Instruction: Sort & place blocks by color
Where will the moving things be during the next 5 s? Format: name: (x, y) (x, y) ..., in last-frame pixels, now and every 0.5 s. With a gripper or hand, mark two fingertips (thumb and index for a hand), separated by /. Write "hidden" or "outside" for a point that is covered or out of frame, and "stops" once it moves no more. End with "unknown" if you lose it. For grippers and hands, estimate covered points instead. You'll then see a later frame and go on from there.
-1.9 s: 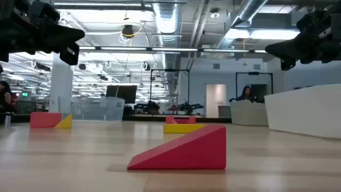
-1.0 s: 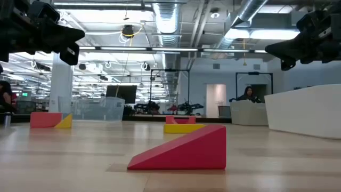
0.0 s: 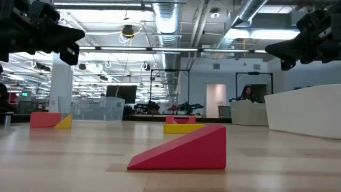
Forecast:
robot's right gripper: (267, 51)/(266, 52) (267, 51)/(266, 53) (267, 51)/(266, 52) (267, 51)/(266, 52) (266, 46)/(264, 48) (265, 23)/(265, 25) (250, 26)/(249, 28) (234, 34)/(234, 36) (213, 34)/(212, 37) (192, 62)/(193, 69) (172, 88)/(176, 92)

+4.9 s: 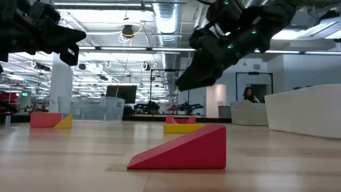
red arch block: (181, 123) (181, 123) (181, 123) (181, 123) (181, 123) (181, 123) (181, 123) (181, 120) (180, 102) (219, 86) (251, 76)
robot's left gripper: (85, 37)/(85, 37) (87, 41)/(87, 41) (87, 41)/(87, 41) (87, 41)/(87, 41) (87, 41)/(87, 41) (87, 41)/(87, 41) (88, 41)/(88, 41) (89, 43)/(89, 43) stops
robot's right gripper: (176, 84)/(179, 90) (166, 92)/(171, 96) (175, 102)/(181, 104) (184, 111)/(189, 112) (190, 116)/(195, 117) (188, 116)/(193, 117) (181, 129)/(187, 129) (179, 125)/(183, 126) (177, 101)/(181, 103) (218, 64)/(223, 67) (247, 77)/(253, 78)

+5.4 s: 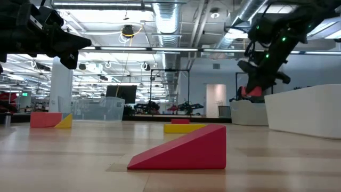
red arch block: (251, 92) (255, 100) hidden hidden hidden hidden hidden hidden hidden hidden hidden
robot's left gripper: (90, 45)/(90, 45) (90, 45)/(90, 45) (90, 45)/(90, 45) (90, 45)/(90, 45) (90, 45)/(90, 45) (91, 40)/(91, 40) (92, 43)/(92, 43) (96, 46)/(96, 46) (102, 43)/(102, 43) (132, 59)/(134, 57) (165, 85)/(166, 86)
robot's right gripper: (247, 92)/(253, 94) (251, 112)/(257, 112) (248, 113)/(258, 113) (240, 83)/(248, 85) (227, 53)/(229, 56) (236, 58)/(236, 62) (238, 54)/(238, 58) (237, 57)/(237, 61) (236, 54)/(236, 58) (235, 49)/(235, 53) (234, 47)/(234, 51)

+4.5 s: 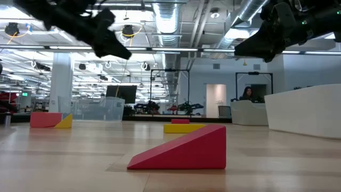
human hand: outside outside outside outside outside outside (5, 84)/(0, 67) (54, 34)/(22, 20) (108, 30)/(81, 16) (53, 60)/(35, 41) outside
robot's left gripper: (132, 59)/(134, 57) (165, 85)/(166, 86) (174, 103)/(174, 106) (179, 109)/(178, 112) (184, 75)/(184, 72) (178, 103)/(178, 102) (173, 118)/(172, 121) (179, 116)/(177, 119) (185, 110)/(184, 114) (180, 117)/(177, 119) (171, 118)/(171, 118)

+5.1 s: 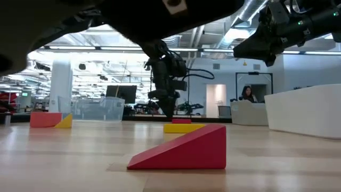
human hand: outside (38, 91)/(11, 75) (128, 65)/(5, 45) (125, 57)/(14, 34) (121, 48)/(23, 22) (118, 40)/(32, 11) (112, 51)/(34, 20) (105, 62)/(36, 28) (72, 31)/(26, 14) (127, 5)/(93, 9) (191, 8)/(158, 16)
robot's left gripper: (170, 119)/(170, 119) (178, 117)/(178, 117) (176, 118)/(176, 118) (176, 118)/(176, 118) (176, 111)/(176, 111) (172, 113)/(172, 113) (173, 116)/(173, 116) (172, 117)/(172, 117) (167, 115)/(167, 115) (196, 99)/(196, 99) (195, 107)/(195, 107)

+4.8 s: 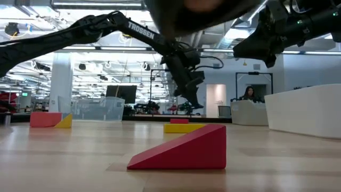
flat red rectangular block: (179, 122) (179, 122) (179, 122) (178, 122) (176, 123) (156, 122) (154, 122) (158, 122) (161, 122) stops
human hand: (202, 4)/(168, 16) (173, 13)/(144, 16) (143, 22)/(120, 16) (120, 29)/(101, 16) outside outside outside outside outside outside outside
robot's left gripper: (196, 108)/(196, 108) (188, 106)/(188, 106) (169, 114)/(169, 114) (175, 115)/(175, 115) (171, 119)/(171, 119) (144, 122)/(144, 122) (158, 96)/(158, 96) (163, 71)/(163, 71) (164, 79)/(163, 79) (158, 112)/(155, 114) (155, 124)/(156, 125)
robot's right gripper: (233, 50)/(234, 55) (234, 42)/(234, 48) (234, 42)/(234, 48) (235, 43)/(235, 49) stops

